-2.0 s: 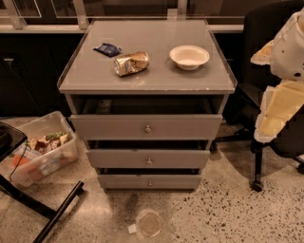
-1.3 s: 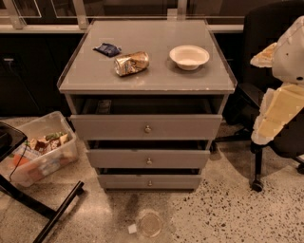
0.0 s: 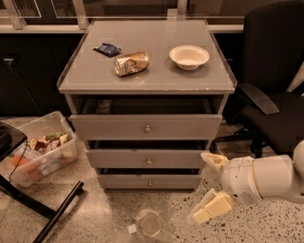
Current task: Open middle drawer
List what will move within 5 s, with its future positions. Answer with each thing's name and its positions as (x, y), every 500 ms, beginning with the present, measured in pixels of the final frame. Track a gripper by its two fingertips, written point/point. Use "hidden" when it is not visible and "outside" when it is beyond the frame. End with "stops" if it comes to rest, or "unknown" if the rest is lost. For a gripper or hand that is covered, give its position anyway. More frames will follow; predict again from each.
robot gripper: (202, 155)/(191, 221) (203, 154)/(188, 218) (199, 155)/(186, 203) (192, 156)/(185, 183) (186, 158)/(184, 163) (184, 154)/(182, 159) (183, 152)/(181, 157) (186, 150)/(185, 154) (187, 149)/(185, 152) (183, 148)/(181, 151) (176, 146)/(174, 149)

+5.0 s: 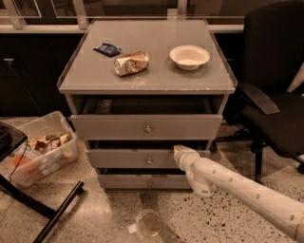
grey drawer with round knob: (148, 155) (148, 155) (148, 155) (148, 156) (148, 156) (148, 159) (148, 162) stops
robot gripper: (176, 146)/(174, 149) (171, 144)/(169, 147) (169, 144)/(168, 146) (170, 145)/(168, 147) (171, 146)/(169, 149) (175, 152)/(173, 155) (179, 159)/(178, 162) (179, 161)/(178, 164) stops

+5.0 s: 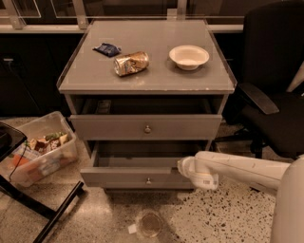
grey drawer with round knob: (148, 165) (148, 165) (148, 166) (148, 167) (148, 168) (148, 169) (148, 170) stops
robot gripper: (180, 162)/(178, 165) (178, 162)/(177, 166) (178, 163)/(176, 167) (178, 166)/(176, 169) (177, 167)/(176, 170) (173, 169)/(172, 172) (167, 172)/(165, 175) (164, 174)/(163, 177) (165, 175)/(164, 177) (169, 174)/(169, 177) (178, 175)/(177, 178)

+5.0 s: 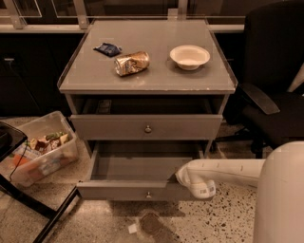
robot gripper: (178, 175)/(177, 178) (178, 175)/(177, 178) (175, 176)/(174, 179) (175, 176)/(174, 179) (174, 176)/(173, 179) stops

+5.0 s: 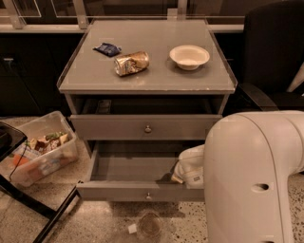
robot gripper: (172, 177)/(172, 180) (173, 177)/(173, 180) (175, 176)/(175, 179) (181, 170)/(180, 173) (183, 168)/(181, 171) (182, 169)/(180, 173) (179, 176)/(176, 179) (181, 180)/(179, 183) (181, 179)/(179, 182) (180, 176)/(178, 179) (180, 173)/(177, 176)

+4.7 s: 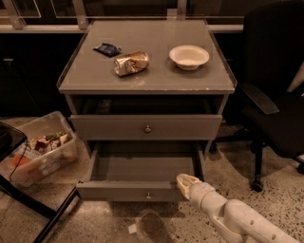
robot gripper: (180, 175)/(177, 178) (180, 172)/(178, 175) (182, 171)/(179, 174) (183, 171)/(181, 174) (185, 171)/(182, 174) (185, 172)/(182, 175) (185, 172)/(182, 175) (185, 173)/(183, 175) (186, 173)/(183, 176) (186, 174)/(183, 177) (193, 180)/(191, 183)

